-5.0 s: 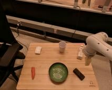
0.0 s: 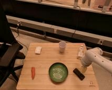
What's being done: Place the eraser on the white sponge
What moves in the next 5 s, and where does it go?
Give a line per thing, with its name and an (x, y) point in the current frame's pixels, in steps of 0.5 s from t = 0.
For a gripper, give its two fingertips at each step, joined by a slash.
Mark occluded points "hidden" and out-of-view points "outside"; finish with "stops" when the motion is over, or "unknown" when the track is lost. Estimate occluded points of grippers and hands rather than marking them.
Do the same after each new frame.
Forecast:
black rectangular eraser: (79, 74) (79, 74) (79, 74) (79, 74) (79, 74) (79, 74) (79, 74) (78, 73) (78, 73) (78, 72) (77, 72)
robot's right gripper: (82, 72)/(79, 61) (81, 73)/(79, 61) (81, 73)/(79, 61) (84, 75)/(81, 63) (86, 77)/(83, 65) (85, 79)/(82, 67) (82, 80)/(78, 68) (80, 77)/(78, 69) (79, 73)/(78, 72) (79, 73)/(79, 72) (79, 72)/(79, 71)

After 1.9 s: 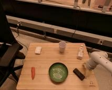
black rectangular eraser: (79, 74) (79, 74) (79, 74) (79, 74) (78, 73) (78, 72) (77, 72) (77, 71) (76, 69) (75, 68) (74, 66)
robot's right gripper: (86, 76)/(83, 65) (85, 78)/(82, 66) (82, 80)/(79, 67) (81, 79)/(78, 68) (79, 74)/(78, 71) (79, 73)/(79, 72) (79, 73)/(79, 72) (79, 72)/(79, 71) (79, 70)/(78, 69) (78, 69)/(77, 68) (77, 68)/(77, 67)

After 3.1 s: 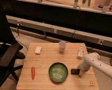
black rectangular eraser: (77, 72) (76, 70) (75, 69) (74, 68) (73, 66) (72, 65) (71, 63) (70, 62) (69, 61) (68, 59) (67, 58)
robot's right gripper: (79, 72)/(79, 71) (79, 72)/(79, 71) (79, 70)/(78, 69) (78, 69)/(77, 68) (77, 68)/(77, 67) (76, 67)/(76, 66) (75, 66)/(75, 65) (74, 64)/(73, 63) (72, 61)/(72, 61) (70, 59)/(70, 59) (68, 58)/(68, 58)

